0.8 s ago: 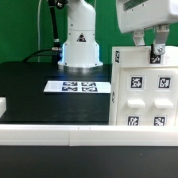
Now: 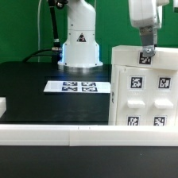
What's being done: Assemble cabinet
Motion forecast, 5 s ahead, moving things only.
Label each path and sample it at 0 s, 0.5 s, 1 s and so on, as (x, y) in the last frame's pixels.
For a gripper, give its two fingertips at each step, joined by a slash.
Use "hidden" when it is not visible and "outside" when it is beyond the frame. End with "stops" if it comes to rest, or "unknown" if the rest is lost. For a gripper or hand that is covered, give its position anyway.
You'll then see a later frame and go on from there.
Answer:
gripper: (152, 54)/(150, 55) (156, 46)/(157, 44) (154, 44)/(165, 42) (149, 43)/outside (143, 42)/outside (144, 40)/outside (147, 45)/outside (148, 49)/(171, 45) (142, 57)/(161, 52) (143, 56)/(158, 53) (141, 56)/(160, 53)

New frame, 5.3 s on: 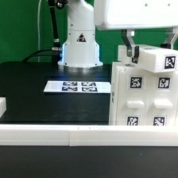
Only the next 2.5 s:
gripper: (138, 56)/(163, 53) (134, 55)/(165, 54) (134, 55)/(166, 54) (139, 55)/(163, 55) (142, 55)/(158, 56) (146, 55)/(156, 57)

